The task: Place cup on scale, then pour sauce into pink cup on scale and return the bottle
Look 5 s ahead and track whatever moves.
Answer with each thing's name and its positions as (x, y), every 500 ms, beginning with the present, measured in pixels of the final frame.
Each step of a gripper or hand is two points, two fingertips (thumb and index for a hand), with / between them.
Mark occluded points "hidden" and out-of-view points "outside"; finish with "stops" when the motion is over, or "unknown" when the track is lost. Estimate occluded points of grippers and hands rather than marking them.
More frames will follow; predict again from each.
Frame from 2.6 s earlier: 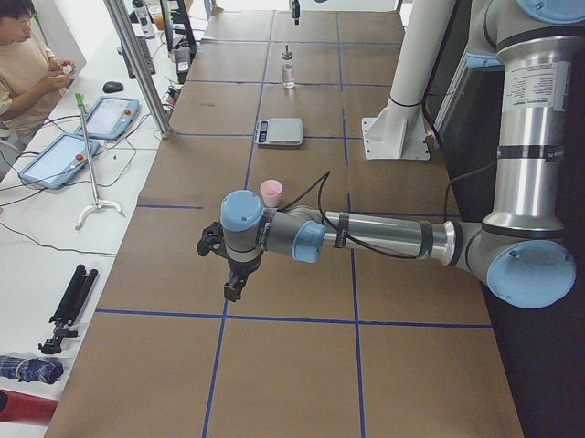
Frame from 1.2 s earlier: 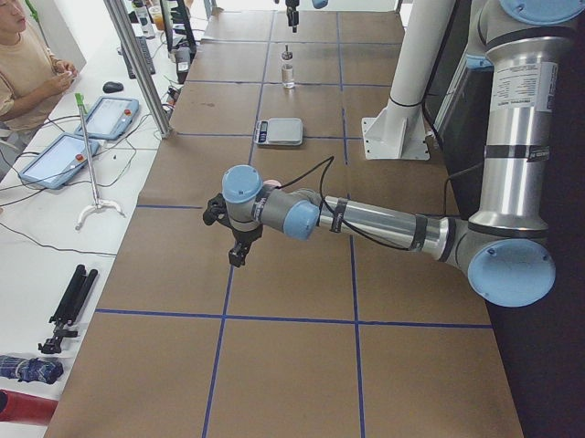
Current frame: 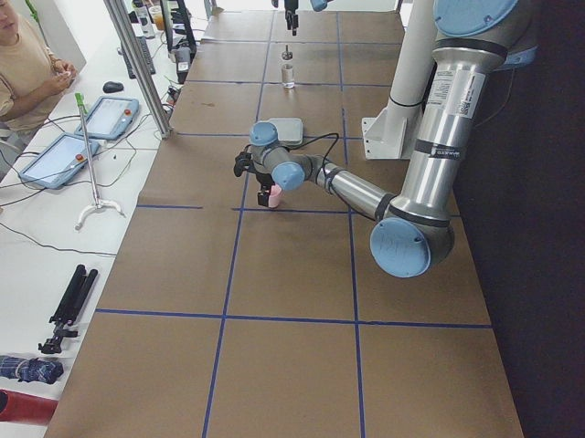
pink cup: (271, 193) (271, 193) (271, 183) (271, 166) (271, 150) (271, 127) (275, 116) (281, 118) stops
robot's left gripper: (266, 205)/(273, 186) (265, 207)/(271, 188) (267, 205)/(270, 196) (269, 198)/(269, 197) (269, 162)/(269, 161) (273, 129)/(273, 129) (274, 118)/(274, 117) (282, 121)/(282, 121) (283, 120)/(283, 120) stops

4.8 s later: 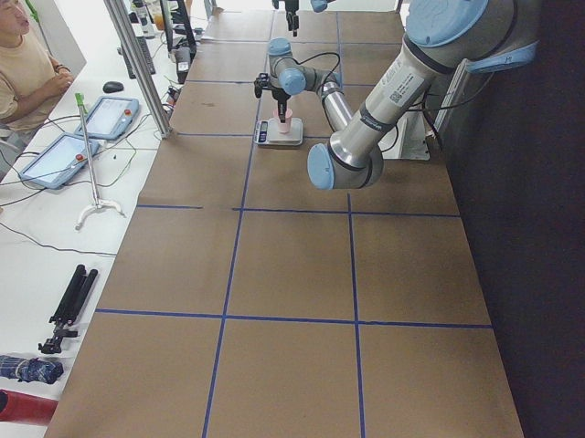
hand (person's right) on the left: (66, 74)/(72, 78) (65, 73)/(72, 77) (64, 72)/(71, 76) (63, 71)/(70, 75) (63, 71)/(70, 75) (62, 72)/(69, 76) (61, 74)/(68, 78) (60, 77)/(66, 81) (56, 90)/(62, 94) (52, 102)/(58, 107) (39, 113)/(43, 119)
robot's left gripper: (284, 122)/(284, 120) (283, 121)/(284, 113) (282, 125)/(283, 116) (276, 126)/(277, 116) (275, 126)/(275, 116) (273, 125)/(274, 115) stops
robot's right gripper: (298, 39)/(294, 33) (298, 39)/(294, 33) (294, 40)/(291, 36) (299, 51)/(296, 48) (305, 58)/(300, 54) (309, 64)/(305, 57) (307, 66)/(304, 58) (303, 71)/(301, 61) (298, 71)/(297, 61) (293, 78)/(293, 67) (292, 77)/(292, 66)

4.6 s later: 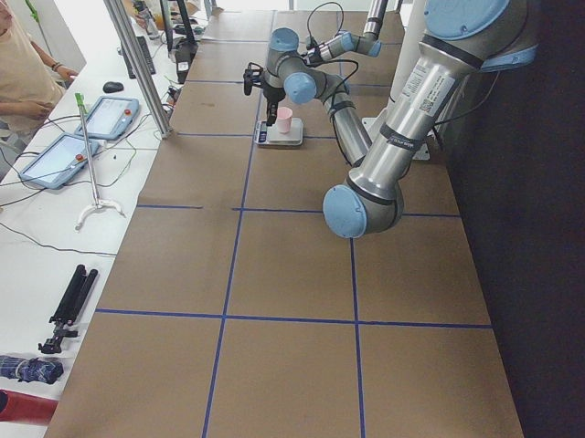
hand (person's right) on the left: (51, 106)/(57, 110) (34, 115)/(38, 123) (16, 125)/(19, 135) (12, 126)/(14, 136) (12, 125)/(15, 134) (15, 123)/(19, 131) (17, 122)/(22, 129) (28, 122)/(33, 128) (39, 112)/(45, 117) (49, 83)/(58, 88) (56, 69)/(64, 73)
hand (person's left) on the right: (70, 75)/(79, 75) (70, 75)/(78, 75) (70, 75)/(78, 76) (69, 74)/(77, 77) (69, 73)/(77, 77) (69, 72)/(77, 76) (69, 71)/(78, 75) (71, 71)/(79, 74) (70, 70)/(78, 74) (63, 67)/(71, 73) (59, 66)/(67, 74)
robot's left gripper: (269, 126)/(270, 115) (269, 126)/(269, 115) (268, 125)/(269, 114) (268, 126)/(269, 115) (268, 127)/(268, 116) (268, 126)/(268, 115) (268, 123)/(269, 111) (260, 134)/(264, 121) (255, 148)/(261, 135) (252, 153)/(259, 140) (251, 157)/(257, 144)
robot's right gripper: (293, 78)/(293, 68) (291, 77)/(291, 66) (291, 77)/(291, 65) (287, 80)/(288, 69) (286, 81)/(287, 70) (285, 80)/(286, 72) (280, 73)/(280, 65) (273, 74)/(274, 64) (276, 76)/(277, 63) (283, 79)/(283, 65) (289, 80)/(288, 65)

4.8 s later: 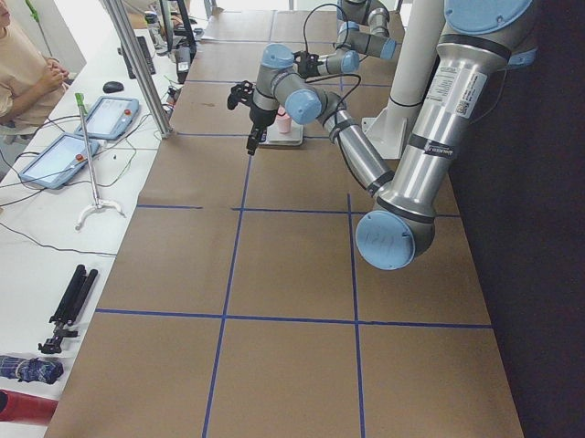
clear glass sauce bottle: hidden (292, 74) (290, 78) (288, 82) (286, 85) (286, 84) (285, 83) (285, 82) stops
hand (person's right) on the left: (56, 67)/(65, 71) (56, 72)/(63, 76) (58, 69)/(66, 73) (60, 65)/(69, 68) (58, 58)/(68, 61) (42, 40)/(49, 41) (25, 21)/(30, 21) (22, 20)/(26, 19) (38, 40)/(43, 40) (54, 60)/(60, 62) (60, 78)/(66, 81)
robot's left gripper: (251, 154)/(258, 142) (247, 162)/(255, 150) (238, 169)/(248, 157) stops

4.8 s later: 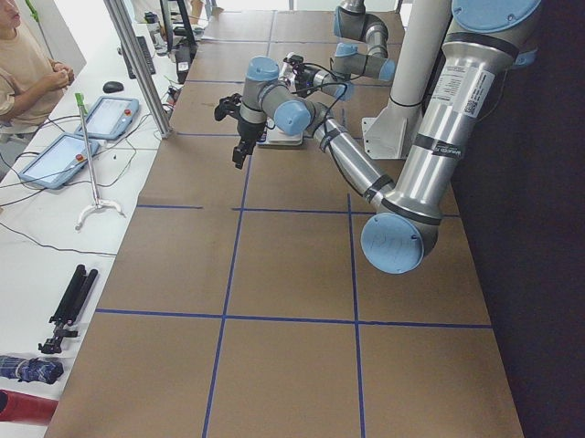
hand (person's right) on the left: (63, 71)/(69, 75) (57, 86)/(62, 90) (50, 102)/(55, 106) (48, 109)/(52, 113) (48, 109)/(52, 114) (49, 109)/(54, 112) (52, 107)/(58, 108) (53, 106)/(59, 107) outside outside outside
hand (person's left) on the right: (65, 67)/(72, 73) outside outside outside outside outside (61, 92)/(66, 96) stops
robot's right gripper: (289, 73)/(286, 61) (289, 71)/(286, 59) (289, 74)/(287, 61) (288, 80)/(287, 66) (288, 87)/(287, 73) (287, 86)/(286, 71) (285, 84)/(285, 70) (284, 81)/(286, 70) (283, 74)/(285, 64) (286, 73)/(289, 65) (287, 81)/(289, 73)

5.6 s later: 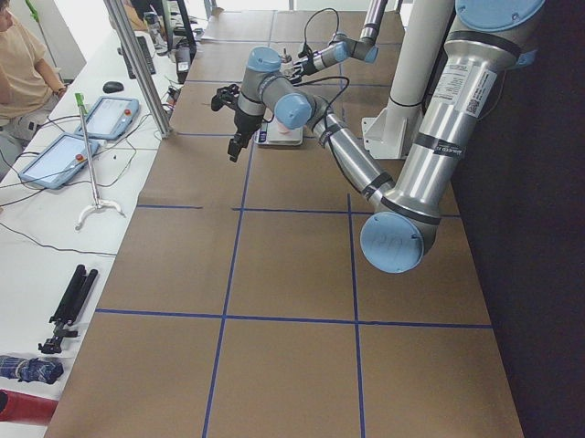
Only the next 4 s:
robot's right gripper: (286, 83)/(288, 75) (285, 83)/(288, 73) (285, 81)/(288, 71) (288, 82)/(290, 71) (292, 80)/(294, 69) (300, 81)/(301, 70) (307, 75)/(308, 64) (312, 71)/(311, 60) (301, 58)/(301, 47)

